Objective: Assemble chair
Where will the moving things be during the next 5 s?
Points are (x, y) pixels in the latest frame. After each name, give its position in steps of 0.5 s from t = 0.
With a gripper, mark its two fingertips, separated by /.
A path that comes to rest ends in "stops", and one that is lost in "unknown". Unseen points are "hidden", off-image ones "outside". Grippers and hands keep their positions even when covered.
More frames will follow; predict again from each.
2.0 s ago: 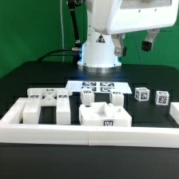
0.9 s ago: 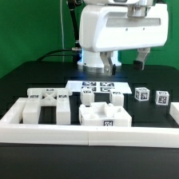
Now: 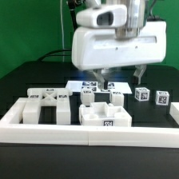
white chair seat: (105, 117) (105, 117) (105, 117) (105, 117) (103, 117) (103, 118) (107, 117) (126, 119) (143, 120) (156, 120) (154, 121)
gripper: (105, 90)/(131, 87) (103, 98)/(130, 94) (106, 108)/(132, 104) (106, 119)/(131, 114) (115, 118)/(123, 116) (119, 117)/(120, 117) (125, 117)/(126, 117) (144, 122)/(146, 121) (164, 124)/(165, 124) (174, 123)/(176, 123) (162, 124)/(175, 123)

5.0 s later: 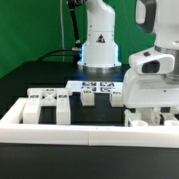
white chair leg: (117, 98) (117, 98) (117, 98) (117, 98) (117, 98) (117, 98) (117, 98) (117, 98) (117, 98) (118, 95) (123, 84)
gripper: (162, 124)/(175, 123) (143, 110)/(172, 109) (134, 98)/(162, 97) (113, 97)/(140, 96) (109, 96)/(135, 95) (103, 93)/(129, 92) (104, 95)/(130, 95) (106, 100)/(131, 99) (110, 101)/(127, 100) (112, 101)/(123, 100) (117, 86)/(129, 85)

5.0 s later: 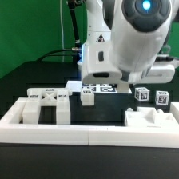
white chair leg: (123, 84) (124, 85) (126, 77) (132, 83) (145, 91) (150, 95) (164, 95) (173, 95) (174, 99) (173, 103) (172, 107)
gripper: (117, 86)/(129, 85) (117, 88)/(130, 87) (121, 74)/(134, 74) (119, 76)/(133, 76) (137, 83)/(152, 83) (145, 86)/(159, 85) (158, 82)/(174, 82) (166, 81)/outside (170, 88)/outside (169, 90)/outside (169, 95)/outside

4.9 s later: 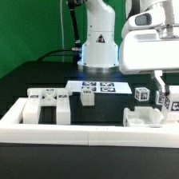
white chair seat: (152, 120) (151, 122) (151, 122) (151, 122) (151, 122) (151, 122) (151, 122) (151, 122) (154, 122) (159, 122) (162, 122)
white chair leg: (173, 107) (172, 108) (172, 108) (172, 108) (172, 108) (172, 108) (172, 108) (171, 108) (174, 108) (177, 109) (177, 109)
gripper: (169, 94)/outside (168, 96)/outside (166, 97)/outside (159, 97)/outside (162, 90)/outside (162, 94)/outside (157, 98)/outside (163, 99)/outside (165, 98)/outside (176, 98)/outside (176, 98)/outside

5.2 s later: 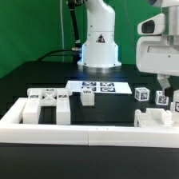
gripper: (172, 97)/outside (172, 96)/outside (171, 98)/outside (174, 99)/outside (177, 98)/outside (177, 98)/outside (177, 98)/outside (177, 97)/outside (171, 97)/outside (172, 98)/outside (173, 100)/outside

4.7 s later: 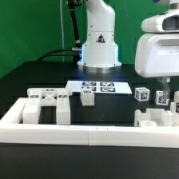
gripper: (172, 99)/outside (176, 100)/outside outside (177, 99)/outside (177, 98)/outside (175, 97)/outside (170, 98)/outside (171, 100)/outside (174, 101)/outside outside (177, 99)/outside

